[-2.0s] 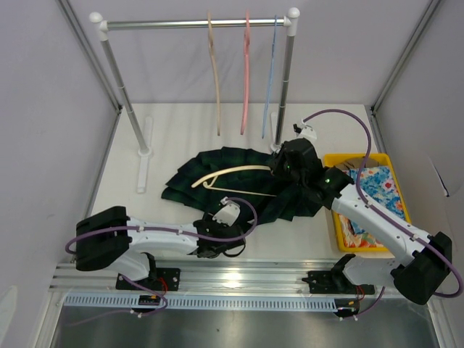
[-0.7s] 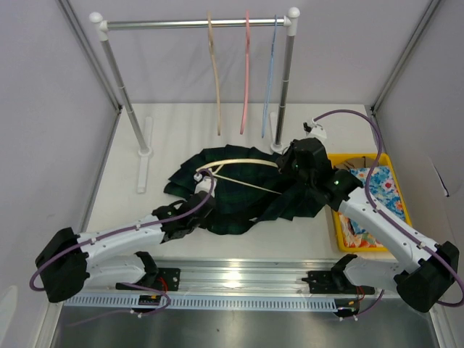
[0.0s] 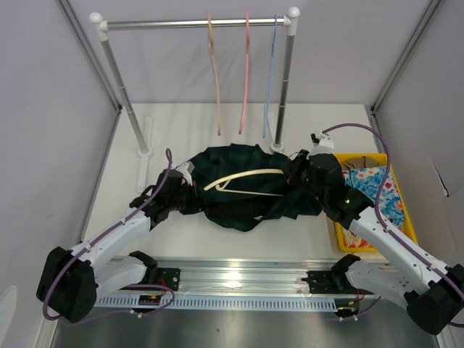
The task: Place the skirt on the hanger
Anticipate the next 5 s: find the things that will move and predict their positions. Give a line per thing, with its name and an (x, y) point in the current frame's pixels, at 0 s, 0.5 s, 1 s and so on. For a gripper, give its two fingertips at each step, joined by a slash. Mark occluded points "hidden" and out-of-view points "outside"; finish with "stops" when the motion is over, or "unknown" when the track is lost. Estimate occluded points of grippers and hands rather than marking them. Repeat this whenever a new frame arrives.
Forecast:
cream hanger with metal hook: (265, 182) (264, 181) (263, 180) (262, 179) (261, 177) (258, 176) (257, 175) (259, 176) (261, 176) (262, 175) (264, 175)
robot's left gripper: (207, 207)/(207, 207) (210, 196)/(210, 196) (205, 190)/(205, 190) (202, 184)/(202, 184) (198, 179)/(198, 179) (193, 175)/(193, 175) (191, 173)/(191, 173) (193, 174)/(193, 174) (196, 167)/(196, 167) (198, 157)/(198, 157) (205, 167)/(205, 167)

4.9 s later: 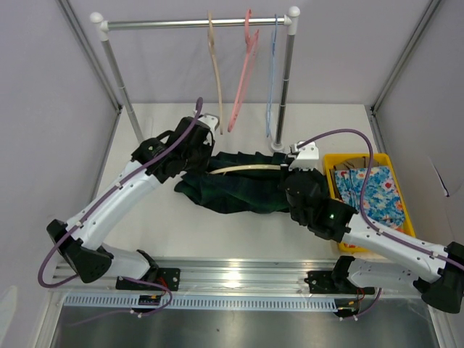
dark green plaid skirt: (249, 183) (247, 183) (249, 183) (251, 184) (250, 185) (242, 185) (240, 188) (246, 190) (243, 194) (240, 198) (238, 203)
robot's left gripper: (205, 166)/(205, 166) (201, 160)/(201, 160) (205, 163)/(205, 163) (214, 169)/(214, 169) (213, 159)/(213, 159) (201, 150)/(201, 150) (205, 152)/(205, 152) (212, 161)/(212, 161) (203, 150)/(212, 153) (211, 141)/(224, 150) (248, 154)/(258, 168)
robot's right gripper: (286, 162)/(287, 162) (287, 169)/(287, 169) (286, 169)/(287, 169) (284, 168)/(285, 168) (281, 161)/(282, 161) (282, 161)/(283, 161) (284, 161)/(285, 161) (277, 157)/(277, 156) stops

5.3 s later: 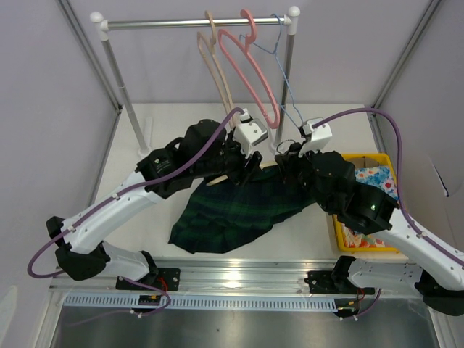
dark green plaid skirt: (238, 205) (238, 207) (237, 207) (236, 201) (232, 202) (231, 202) (232, 202) (235, 203) (232, 204) (229, 202) (223, 199)
cream hanger with metal hook: (258, 174) (258, 175) (256, 176) (248, 169) (247, 170) (247, 170) (247, 170) (243, 167) (244, 171) (234, 168) (215, 163)
robot's left gripper: (253, 158)/(262, 171) (259, 170)/(259, 170) (256, 170)/(256, 171) (243, 167)/(243, 167) (240, 167)/(241, 168) (240, 168)/(241, 168) (240, 168)/(240, 169) (236, 166)/(237, 167) (235, 171)/(236, 172) (231, 169)/(232, 170) (215, 168)/(216, 168)
robot's right gripper: (277, 155)/(278, 155) (277, 154)/(277, 154) (275, 155)/(275, 155) (296, 150)/(306, 149) (290, 160)/(298, 160) (282, 161)/(298, 162) (299, 159)/(299, 159) (318, 154)/(318, 154) (305, 153)/(305, 153) (293, 151)/(296, 151) (285, 149)/(300, 151)

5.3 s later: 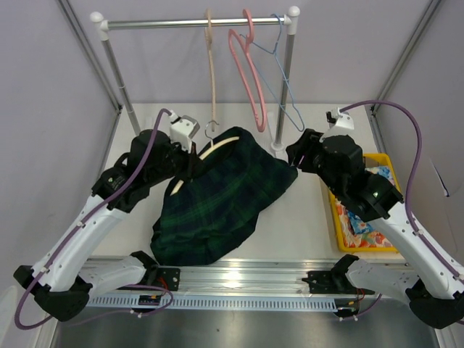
dark green plaid skirt: (220, 197) (214, 196) (207, 195) (198, 193) (190, 191) (183, 190) (177, 185) (170, 159) (162, 133) (159, 116) (159, 111)
cream hanger with metal hook: (205, 161) (197, 161) (189, 162) (179, 160) (169, 159) (159, 155) (150, 147) (148, 118) (144, 91) (141, 72) (140, 66)
robot's left gripper: (201, 161)/(202, 162) (192, 162)/(192, 163) (183, 164)/(184, 164) (174, 161)/(175, 162) (165, 160)/(165, 161) (154, 159)/(155, 159) (148, 151)/(149, 151) (148, 133)/(149, 133) (137, 88)/(138, 88) (139, 70)/(140, 70) (133, 59)/(134, 59)
robot's right gripper: (289, 147)/(303, 150) (290, 147)/(306, 149) (290, 146)/(305, 149) (290, 146)/(305, 149) (288, 148)/(303, 150) (285, 148)/(299, 150) (282, 148)/(297, 149) (283, 147)/(298, 148) (286, 146)/(301, 146) (286, 143)/(300, 143) (283, 141)/(298, 141)

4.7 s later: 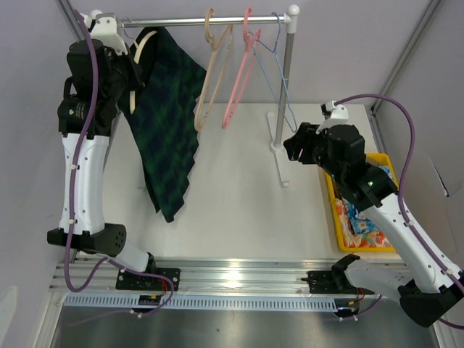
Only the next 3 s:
dark green plaid skirt: (161, 112) (158, 110) (155, 107) (150, 104) (142, 120) (144, 117) (143, 111)
cream hanger with metal hook: (141, 67) (138, 65) (134, 62) (129, 60) (121, 69) (124, 65) (123, 64)
robot's left gripper: (137, 67)/(138, 67) (131, 59)/(132, 59) (127, 60)/(128, 60) (125, 61)/(127, 61) (107, 54)/(123, 51) (131, 76)/(147, 76) (189, 158)/(201, 161)
robot's right gripper: (285, 142)/(300, 142) (283, 142)/(297, 141) (282, 142)/(296, 141) (282, 142)/(296, 141) (283, 143)/(297, 142) (298, 145)/(315, 146) (299, 164)/(317, 167)

